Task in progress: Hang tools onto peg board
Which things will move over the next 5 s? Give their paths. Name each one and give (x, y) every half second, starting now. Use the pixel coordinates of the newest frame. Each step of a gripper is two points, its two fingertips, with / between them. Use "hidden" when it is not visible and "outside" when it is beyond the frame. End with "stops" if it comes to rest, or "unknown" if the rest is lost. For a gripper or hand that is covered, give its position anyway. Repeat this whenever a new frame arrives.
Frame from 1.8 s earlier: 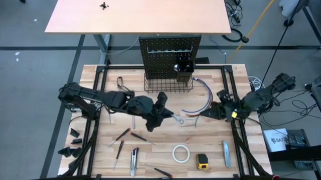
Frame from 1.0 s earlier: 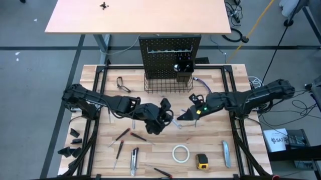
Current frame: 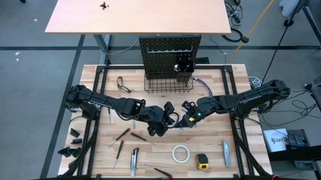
silver wrench: (176, 123) (181, 112) (182, 98) (175, 85) (168, 82) (165, 82) (165, 83) (166, 84) (167, 85) (179, 74) (191, 62)
robot's left gripper: (174, 121)/(173, 122) (172, 103)/(171, 112) (168, 82)/(171, 91) (170, 76)/(172, 84) (171, 78)/(171, 87) (167, 77)/(167, 85) (167, 81)/(167, 82) (169, 83)/(169, 84) (169, 82)/(169, 83) (157, 72)/(160, 80) (152, 68)/(156, 76)
robot's right gripper: (175, 127)/(175, 127) (182, 116)/(182, 116) (181, 100)/(181, 99) (175, 86)/(175, 85) (164, 85)/(164, 85) (165, 82)/(165, 82) (164, 83)/(165, 81) (164, 86)/(165, 81) (164, 84)/(164, 84) (180, 71)/(180, 71) (190, 63)/(190, 63)

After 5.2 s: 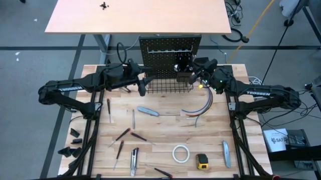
silver wrench: (191, 62) (189, 63) (187, 66) (185, 68) stops
robot's left gripper: (152, 69)/(155, 76) (152, 69)/(156, 76) (152, 69)/(155, 77) (144, 83)/(147, 91) (138, 99)/(141, 105) (138, 112)/(140, 118) (135, 117)/(136, 124) (130, 115)/(134, 120) (129, 114)/(134, 116) stops
robot's right gripper: (191, 62)/(191, 62) (190, 63)/(190, 63) (187, 65)/(192, 62) (189, 66)/(193, 62) (175, 91)/(177, 85) (163, 107)/(164, 101) (149, 116)/(151, 110) (147, 115)/(150, 110) (153, 110)/(156, 105) (165, 113)/(167, 107) (164, 112)/(166, 106)

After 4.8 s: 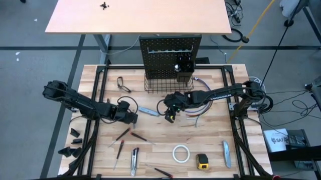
silver tweezers: (133, 119) (134, 119) hidden hidden (142, 104) (160, 102) (164, 105) stops
black and red screwdriver: (119, 138) (119, 138) (116, 140) (109, 140) (101, 140) (98, 139) stops
robot's left gripper: (129, 114)/(135, 116) (132, 112)/(136, 116) (130, 114)/(133, 116) (134, 109)/(134, 109) (143, 101)/(144, 101) (146, 90)/(146, 90) (147, 105)/(147, 105) (159, 104)/(160, 107) (166, 103)/(168, 107) (163, 105)/(165, 109) (162, 107)/(164, 109)
robot's right gripper: (164, 112)/(167, 107) (164, 111)/(167, 106) (164, 111)/(167, 106) (164, 111)/(167, 106) (161, 108)/(163, 102) (162, 97)/(164, 91) (170, 107)/(173, 102) (179, 107)/(182, 102) (187, 108)/(190, 102) (190, 111)/(194, 106) (186, 111)/(190, 106)

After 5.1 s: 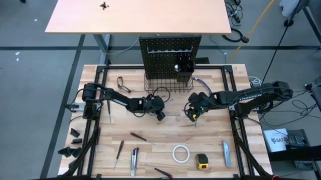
silver tweezers: (166, 105) (169, 105) (174, 100) (179, 92) (180, 91) (185, 87) (193, 77) (194, 69) (191, 68) (190, 69) (188, 69)
robot's left gripper: (162, 107)/(163, 109) (166, 108)/(166, 108) (173, 98)/(173, 99) (175, 94)/(176, 94) (176, 95)/(176, 95) (176, 94)/(176, 94) (173, 89)/(174, 94) (166, 81)/(168, 86) (166, 81)/(167, 87) (160, 77)/(162, 83) (159, 78)/(161, 84)
robot's right gripper: (186, 111)/(189, 106) (183, 107)/(185, 103) (186, 110)/(188, 106) (179, 97)/(182, 91) (179, 93)/(182, 87) (179, 90)/(179, 89) (188, 78)/(188, 78) (194, 66)/(195, 66) (192, 66)/(192, 65) (191, 66)/(191, 65) (190, 61)/(191, 61)

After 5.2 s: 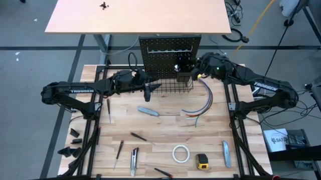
silver tweezers: (188, 69) (184, 69) stops
light blue utility knife: (148, 111) (148, 111) (148, 111) (148, 111) (148, 111) (148, 111) (148, 111) (149, 111) (151, 107) (157, 90) (157, 82)
robot's left gripper: (159, 79)/(161, 85) (159, 80)/(161, 85) (158, 81)/(160, 86) (154, 93)/(155, 99) (146, 106)/(146, 112) (147, 111)/(145, 116) (149, 109)/(148, 114) (149, 111)/(148, 115) (154, 108)/(153, 112) (158, 86)/(159, 90) (158, 77)/(158, 81)
robot's right gripper: (193, 62)/(194, 62) (186, 66)/(189, 65) (190, 65)/(197, 60) (186, 91)/(189, 85) (179, 107)/(182, 99) (178, 115)/(180, 106) stops

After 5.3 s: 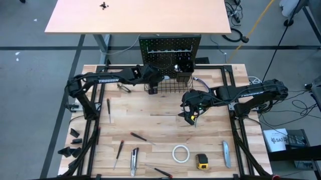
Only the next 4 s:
light blue utility knife: (158, 78) (158, 83) (158, 89) stops
robot's left gripper: (159, 77)/(160, 81) (160, 77)/(161, 82) (160, 76)/(161, 85) (153, 88)/(153, 98) (137, 104)/(138, 113) (128, 112)/(130, 123) (133, 128)/(133, 138) (137, 131)/(135, 142) (137, 131)/(136, 142)
robot's right gripper: (178, 115)/(181, 106) (178, 115)/(181, 106) (178, 116)/(181, 107) (177, 116)/(178, 107) (171, 115)/(171, 106) (175, 126)/(176, 118) (202, 147)/(209, 142) (219, 151)/(227, 148) (221, 151)/(228, 148)

